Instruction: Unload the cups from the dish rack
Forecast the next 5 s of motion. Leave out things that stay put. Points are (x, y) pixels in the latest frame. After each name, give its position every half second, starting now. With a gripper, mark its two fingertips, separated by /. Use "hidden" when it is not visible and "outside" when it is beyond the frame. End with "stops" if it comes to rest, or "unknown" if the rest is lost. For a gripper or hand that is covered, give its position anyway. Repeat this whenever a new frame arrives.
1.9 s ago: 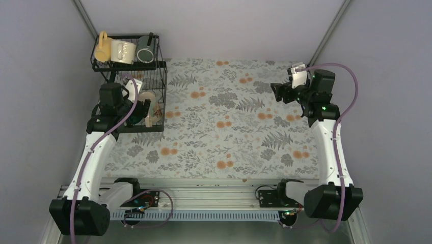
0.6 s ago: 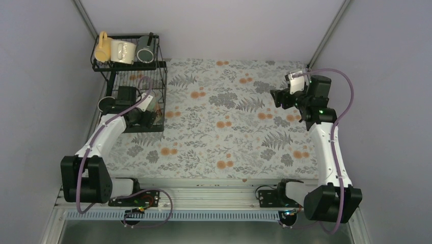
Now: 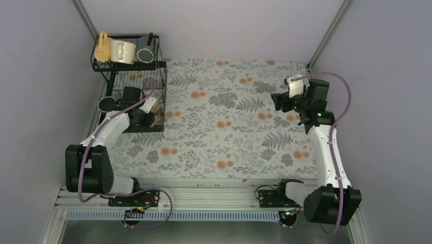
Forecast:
tall cream patterned mug: (151, 107) (153, 103) (157, 86) (183, 67) (215, 64) (228, 68) (231, 71) (235, 75) (251, 57) (282, 68) (292, 78)
robot's left gripper: (146, 117)/(154, 120) (148, 118)/(151, 119) (144, 97)/(148, 99) (173, 74)/(175, 76) (217, 83)/(218, 85) (224, 81)/(225, 83) (228, 86)/(228, 88) (230, 85)/(231, 91) (218, 73)/(222, 94) (177, 43)/(193, 66) (138, 68)/(151, 91)
robot's right gripper: (272, 95)/(289, 89) (272, 95)/(290, 89) (270, 94)/(288, 86) (256, 92)/(262, 81) (252, 81)/(250, 72) (250, 81)/(248, 73) (243, 81)/(242, 77) (242, 83)/(241, 81) (250, 65)/(250, 64) (277, 67)/(279, 67) (289, 81)/(291, 80)

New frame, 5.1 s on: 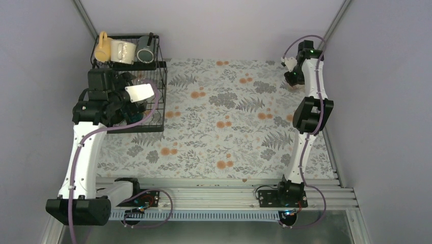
robot's left gripper: (136, 78)/(146, 102) (123, 83)/(133, 106) (118, 83)/(130, 105) (115, 87)/(128, 108) (117, 105)/(133, 119) (116, 117)/(134, 124) (114, 115)/(132, 118) (118, 111)/(134, 113) (123, 115)/(138, 116) (128, 117)/(137, 117) (128, 118)/(134, 118)
robot's right gripper: (291, 84)/(292, 83) (291, 90)/(293, 89) (287, 89)/(300, 82) (269, 81)/(285, 69) (240, 86)/(254, 70) (232, 88)/(245, 73) (230, 93)/(241, 80) (231, 91)/(242, 76) (229, 89)/(239, 74) stops

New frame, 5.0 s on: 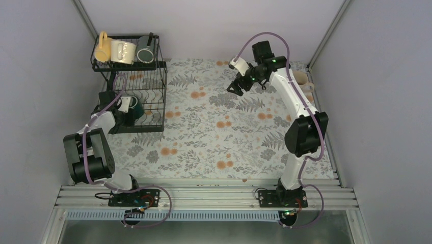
dark green mug: (134, 108) (134, 105) (134, 104) (134, 102) (136, 101) (138, 96) (147, 90) (167, 84) (188, 77) (201, 76) (209, 76)
robot's left gripper: (129, 118)/(135, 118) (126, 115)/(129, 115) (125, 115)/(130, 115) (128, 112)/(130, 112) (129, 112)/(131, 113) (129, 109)/(131, 109) (138, 100)/(140, 101) (158, 89)/(160, 90) (181, 85)/(183, 87) (194, 84)/(195, 86) (204, 82)/(205, 84)
robot's right gripper: (228, 90)/(238, 76) (227, 90)/(237, 76) (227, 91)/(237, 76) (227, 91)/(236, 77) (226, 91)/(235, 77) (224, 92)/(232, 78) (218, 92)/(225, 79) (211, 97)/(210, 87) (211, 93)/(206, 85) (212, 90)/(206, 82) (212, 89)/(207, 83)

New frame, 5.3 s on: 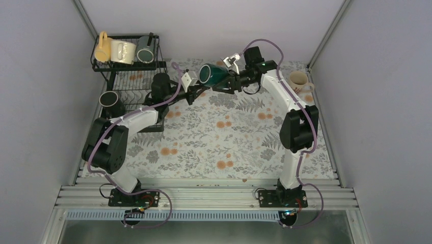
dark green mug: (214, 75) (217, 77) (219, 79) (214, 77) (213, 77) (215, 72) (216, 70) (219, 72) (221, 72) (246, 52) (261, 73)
robot's left gripper: (208, 84)/(209, 86) (211, 86)/(212, 88) (214, 88)/(215, 90) (208, 85)/(209, 87) (207, 84)/(208, 86) (210, 79)/(211, 82) (213, 79)/(213, 81) (216, 82)/(217, 84) (215, 78)/(218, 92) (182, 57)/(194, 75) (130, 67)/(145, 84)
robot's right gripper: (212, 89)/(209, 85) (215, 90)/(212, 86) (217, 91)/(213, 85) (227, 84)/(223, 77) (229, 82)/(226, 77) (228, 84)/(225, 79) (226, 83)/(224, 79) (225, 79)/(224, 77) (225, 79)/(224, 78) (245, 57)/(246, 56) (259, 83)/(260, 83)

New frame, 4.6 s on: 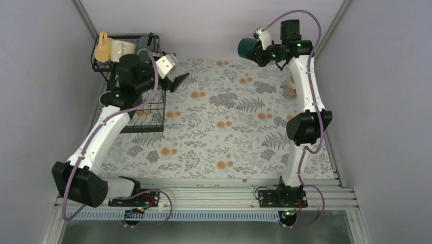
dark green mug: (250, 49) (261, 75) (261, 87) stops
black mug: (112, 104) (112, 104) (112, 104) (112, 104) (112, 104) (112, 104) (112, 104) (114, 105) (115, 105) (116, 104) (119, 90)
robot's left gripper: (175, 55)/(188, 74) (125, 70)/(141, 86) (109, 83)/(125, 97) (112, 87)/(127, 101) (106, 94)/(123, 105) (98, 114)/(118, 118) (103, 117)/(117, 118) (109, 114)/(117, 114) (107, 113)/(117, 114) (111, 113)/(114, 113) (114, 112)/(116, 112)
robot's right gripper: (248, 56)/(249, 55) (259, 86)/(260, 85) (261, 93)/(262, 92) (256, 95)/(258, 92) (255, 83)/(262, 75) (247, 71)/(257, 61) (246, 71)/(255, 61) (244, 72)/(254, 62) (243, 74)/(252, 64) (242, 75)/(251, 66) (235, 73)/(243, 63)

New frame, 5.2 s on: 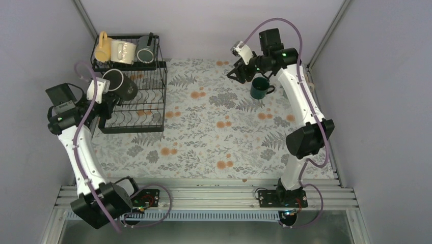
black mug: (121, 85) (146, 66) (178, 63) (193, 64) (198, 65) (199, 68) (203, 65) (227, 57) (234, 73) (230, 89) (230, 88)
robot's left gripper: (115, 97)/(117, 98) (140, 79)/(142, 81) (171, 75)/(173, 76) (186, 75)/(187, 76) (191, 75)/(193, 77) (195, 77)/(196, 79) (195, 74)/(201, 89) (168, 55)/(182, 76) (139, 42)/(159, 62) (123, 52)/(142, 71) (112, 54)/(132, 72)
robot's right gripper: (227, 76)/(235, 66) (217, 90)/(214, 82) (211, 80)/(206, 72) (210, 76)/(205, 68) (209, 72)/(207, 68) (209, 74)/(208, 73) (209, 65)/(209, 64) (230, 61)/(231, 60) (232, 78)/(232, 77) (230, 94)/(230, 93) (228, 90)/(231, 84)

